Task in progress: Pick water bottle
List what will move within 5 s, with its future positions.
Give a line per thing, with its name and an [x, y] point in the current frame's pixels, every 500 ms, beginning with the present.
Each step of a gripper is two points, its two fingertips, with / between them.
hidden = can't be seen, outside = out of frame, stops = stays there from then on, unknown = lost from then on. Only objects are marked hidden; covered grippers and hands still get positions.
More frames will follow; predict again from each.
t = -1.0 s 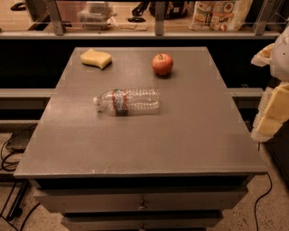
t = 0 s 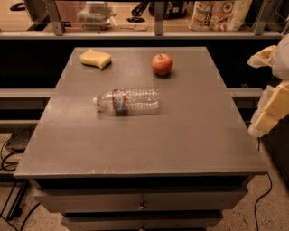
robot gripper: [253, 134]/[248, 62] [235, 130]/[231, 64] [217, 127]/[213, 67] [195, 123]/[191, 67] [164, 116]/[162, 62] [159, 115]/[157, 62] [149, 113]/[147, 61] [140, 113]/[137, 62] [136, 117]/[134, 70] [135, 119]/[134, 78] [133, 110]/[133, 83]

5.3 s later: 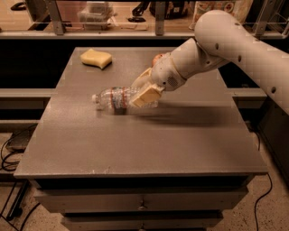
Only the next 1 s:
clear plastic water bottle: [126, 98] [126, 90] [128, 67]
robot gripper: [132, 105]/[132, 87] [134, 96]/[132, 78] [138, 75]/[136, 55]

